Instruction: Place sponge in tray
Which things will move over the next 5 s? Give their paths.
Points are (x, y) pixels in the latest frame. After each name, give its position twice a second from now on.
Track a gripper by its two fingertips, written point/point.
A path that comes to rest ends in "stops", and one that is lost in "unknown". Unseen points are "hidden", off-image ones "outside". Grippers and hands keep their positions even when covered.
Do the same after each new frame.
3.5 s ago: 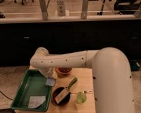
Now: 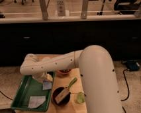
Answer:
light blue sponge: (47, 85) (47, 85) (47, 85) (44, 86) stops
robot's right gripper: (46, 84)/(45, 84) (46, 84)/(45, 84) (47, 84)/(44, 84) (50, 83)/(37, 86) (50, 82)/(34, 86) (50, 81)/(34, 85) (50, 79)/(34, 81) stops

